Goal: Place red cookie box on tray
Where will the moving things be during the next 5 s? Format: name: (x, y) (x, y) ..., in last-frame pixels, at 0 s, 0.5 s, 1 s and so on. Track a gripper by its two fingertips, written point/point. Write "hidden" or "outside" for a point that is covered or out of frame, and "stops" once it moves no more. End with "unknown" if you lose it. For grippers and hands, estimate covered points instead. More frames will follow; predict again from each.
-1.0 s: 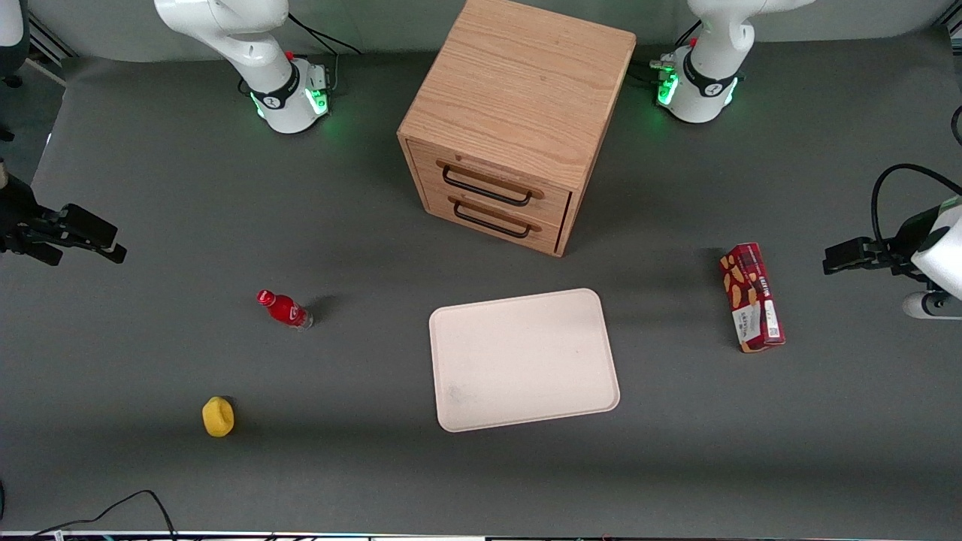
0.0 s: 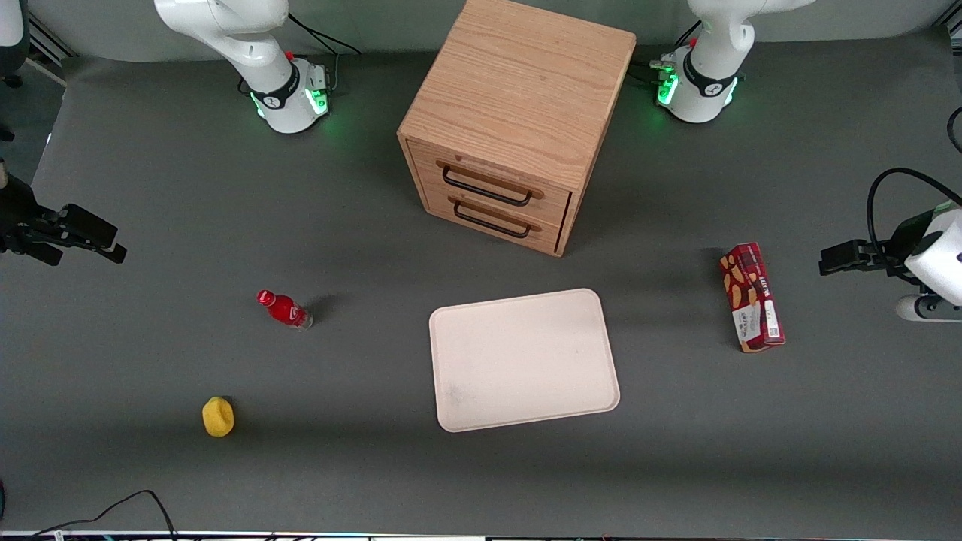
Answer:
red cookie box: (752, 298) (752, 298) (752, 298) (752, 298) (752, 298) (752, 299) (737, 299) (638, 317) (597, 326) (583, 332) (583, 332)
gripper: (823, 270)/(885, 270) (820, 271)/(881, 271) (804, 275)/(861, 275) (757, 289)/(803, 289) (751, 305)/(790, 303) (754, 307)/(767, 307) (754, 310)/(758, 310) (640, 326)/(643, 325) (595, 338)/(598, 337) (579, 345)/(598, 342) (616, 343)/(663, 334)

